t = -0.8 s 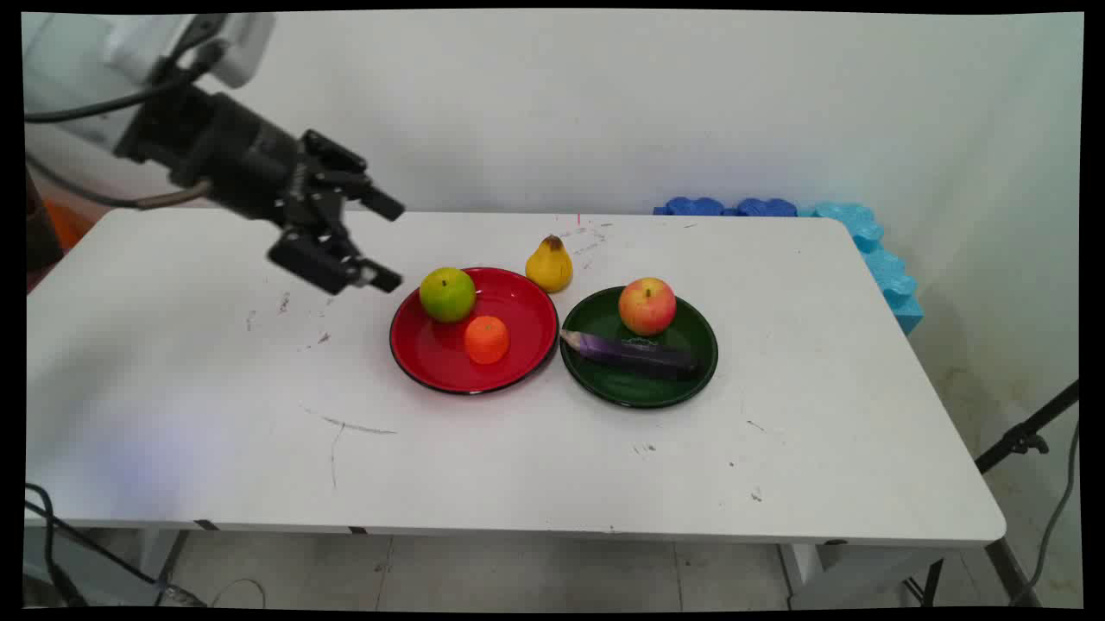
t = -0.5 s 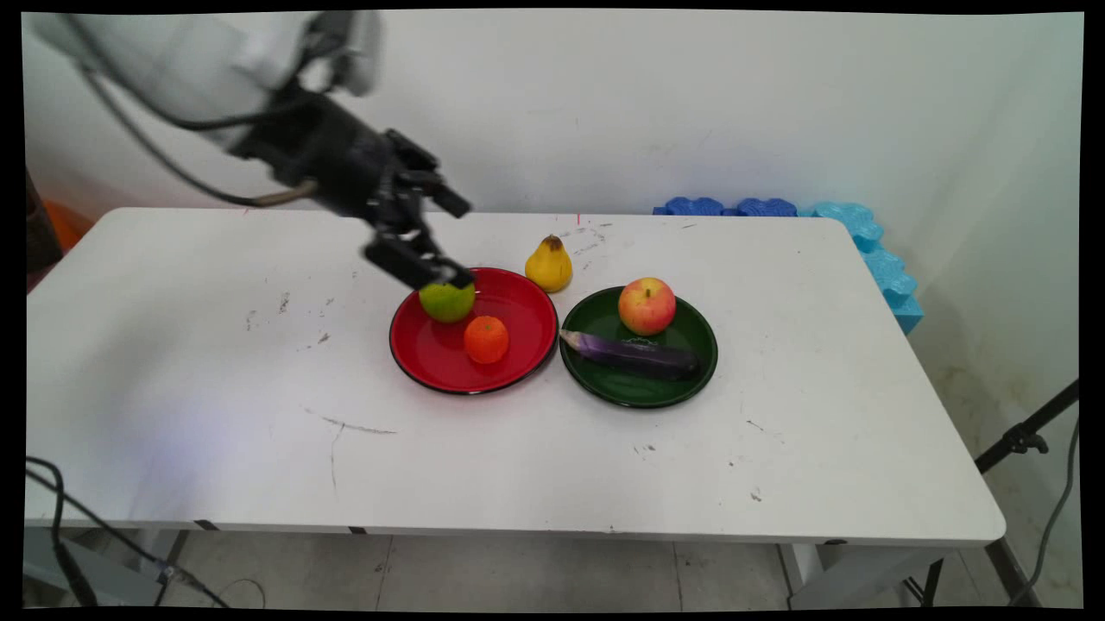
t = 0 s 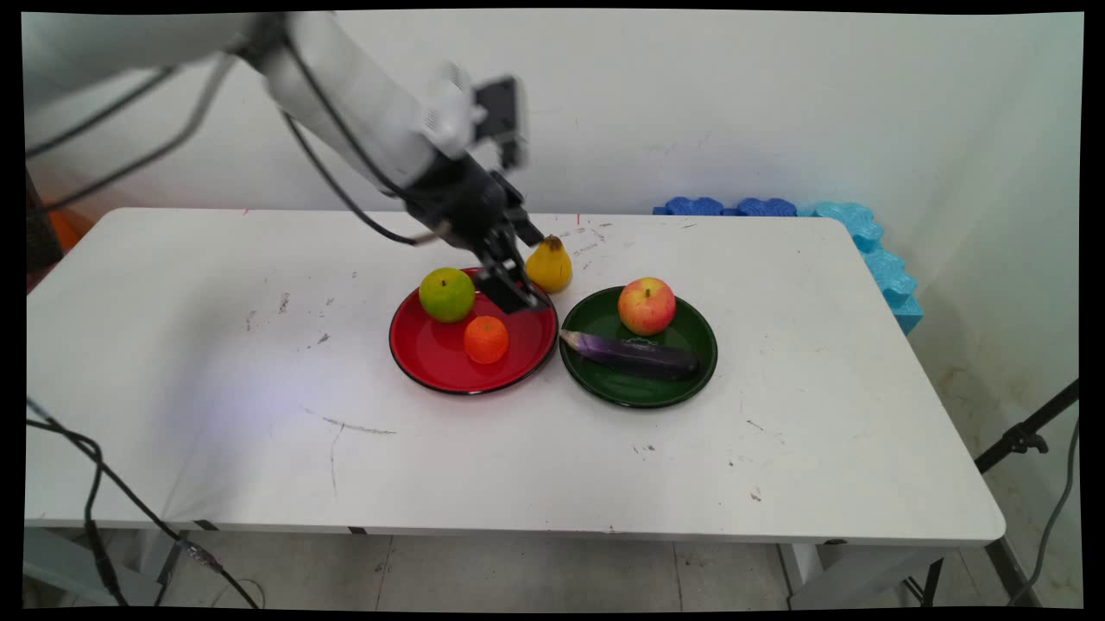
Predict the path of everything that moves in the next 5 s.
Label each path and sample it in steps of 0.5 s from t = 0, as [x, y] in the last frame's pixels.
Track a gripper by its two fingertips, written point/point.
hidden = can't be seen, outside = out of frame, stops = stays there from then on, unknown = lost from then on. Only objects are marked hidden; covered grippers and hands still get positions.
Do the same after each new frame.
purple eggplant: [630, 354] [630, 354] [634, 357] [637, 361] [642, 360] [642, 346] [623, 338] [557, 390] [510, 436] [513, 460] [518, 467]
red-yellow apple: [646, 305] [646, 305] [652, 303] [658, 301] [665, 309] stops
black robot gripper: [542, 305]/[540, 242] [579, 357]/[581, 298] [602, 372]/[602, 318] [624, 384]/[621, 335] [638, 386]/[633, 344] [640, 376]/[635, 336] [619, 377]/[616, 332] [549, 433]/[552, 386] [499, 483]/[505, 434] [505, 507]/[509, 457] [509, 514]/[513, 464]

